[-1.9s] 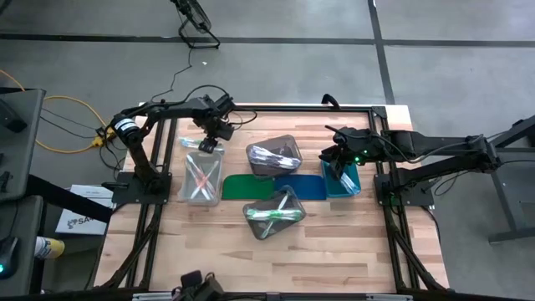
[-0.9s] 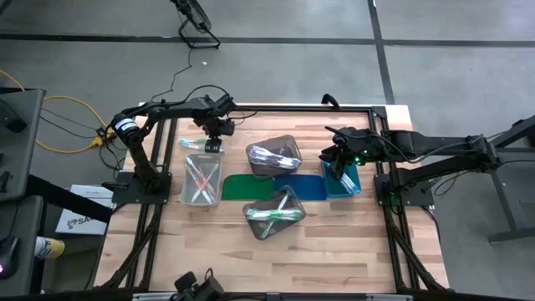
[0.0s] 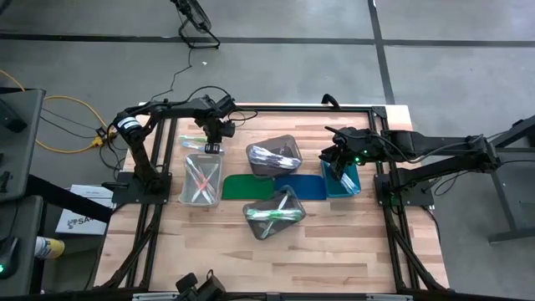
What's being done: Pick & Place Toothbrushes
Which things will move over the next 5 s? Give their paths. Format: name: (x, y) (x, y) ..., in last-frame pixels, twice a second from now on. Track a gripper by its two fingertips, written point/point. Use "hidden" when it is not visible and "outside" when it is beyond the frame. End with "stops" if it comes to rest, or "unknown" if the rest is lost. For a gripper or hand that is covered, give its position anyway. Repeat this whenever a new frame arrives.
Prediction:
green wrapped toothbrush: (200, 140) (210, 128) (262, 102) (289, 109) (293, 110) (293, 115) (305, 134) (293, 161) (281, 187) (278, 203) (278, 209)
robot's left gripper: (218, 141)/(218, 142) (231, 129)/(231, 129) (270, 97)/(270, 98) (294, 101)/(294, 101) (294, 104)/(294, 104) (295, 101)/(293, 104) (263, 92)/(260, 102) (249, 127)/(247, 134) (230, 147)/(229, 154) (220, 160)/(218, 168) (221, 160)/(219, 168)
robot's right gripper: (318, 157)/(320, 153) (318, 157)/(320, 153) (305, 138)/(308, 132) (285, 121)/(293, 107) (284, 114)/(288, 108) (286, 116)/(286, 115) (298, 141)/(299, 141) (299, 171)/(299, 171) (286, 198)/(286, 197) (280, 205)/(280, 204) (284, 206)/(284, 205)

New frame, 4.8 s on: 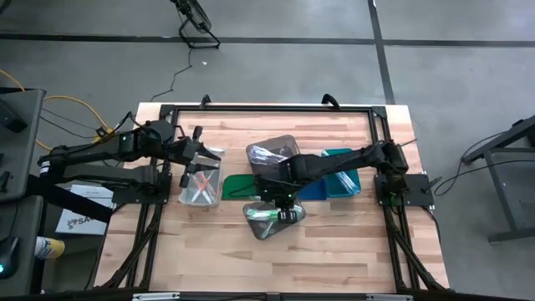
robot's left gripper: (221, 160)/(219, 167) (221, 160)/(219, 168) (221, 160)/(219, 168) (221, 161)/(219, 168) (221, 158)/(220, 165) (221, 152)/(221, 159) (228, 141)/(229, 147) (219, 128)/(221, 133) (210, 134)/(213, 138) (209, 140)/(211, 143) (195, 137)/(196, 141)
robot's right gripper: (279, 206)/(279, 205) (283, 208)/(283, 207) (280, 214)/(280, 213) (283, 217)/(282, 212) (288, 221)/(288, 210) (293, 214)/(295, 203) (313, 191)/(314, 181) (323, 179)/(325, 170) (321, 166)/(324, 158) stops

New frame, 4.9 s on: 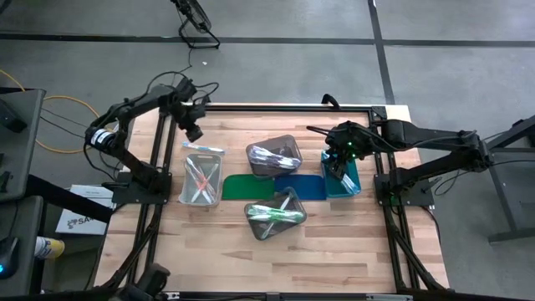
blue wrapped toothbrush: (203, 148) (203, 148) (203, 148) (203, 148) (203, 142) (203, 135) (210, 123) (254, 105) (279, 110) (286, 114) (294, 116)
robot's left gripper: (198, 134)/(200, 137) (189, 141)/(189, 146) (185, 139)/(182, 147) (191, 144)/(188, 151) (190, 144)/(190, 144) (189, 138)/(189, 138) (197, 127)/(197, 127) (246, 110)/(246, 110) (277, 113)/(277, 113) (281, 121)/(281, 122) (281, 121)/(281, 123)
robot's right gripper: (321, 162)/(325, 154) (321, 162)/(325, 154) (322, 164)/(324, 155) (322, 164)/(324, 155) (321, 164)/(324, 155) (322, 167)/(325, 158) (330, 167)/(333, 159) (307, 142)/(311, 133) (282, 114)/(287, 105) (273, 114)/(277, 105) (275, 110)/(276, 109)

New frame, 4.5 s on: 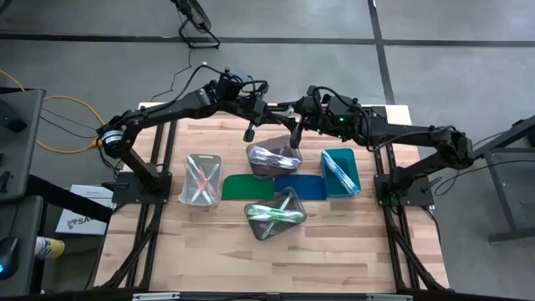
blue wrapped toothbrush: (286, 114) (294, 116) (307, 128) (327, 154) (339, 170) (344, 171) (342, 174) stops
robot's left gripper: (281, 121)/(281, 122) (281, 121)/(281, 123) (260, 106)/(257, 115) (250, 97)/(248, 106) (250, 98)/(248, 107) (248, 101)/(245, 110) (247, 101)/(245, 110) (247, 101)/(245, 110) (247, 101)/(245, 110) (248, 113)/(245, 121) (237, 130)/(234, 138)
robot's right gripper: (273, 114)/(277, 105) (275, 110)/(276, 109) (298, 117)/(299, 117) (323, 145)/(323, 145) (332, 160)/(332, 160) (337, 164)/(337, 164) (335, 166)/(335, 166) (333, 170)/(336, 168) (330, 167)/(337, 163) (328, 160)/(334, 155) (302, 169)/(303, 163)

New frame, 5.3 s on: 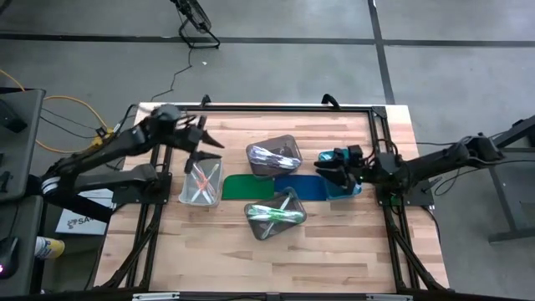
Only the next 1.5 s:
robot's left gripper: (224, 147)/(222, 156) (205, 157)/(204, 167) (212, 167)/(211, 176) (216, 171)/(215, 180)
robot's right gripper: (315, 171)/(313, 165) (331, 169)/(328, 164) (333, 165)/(331, 160) (331, 163)/(330, 158)

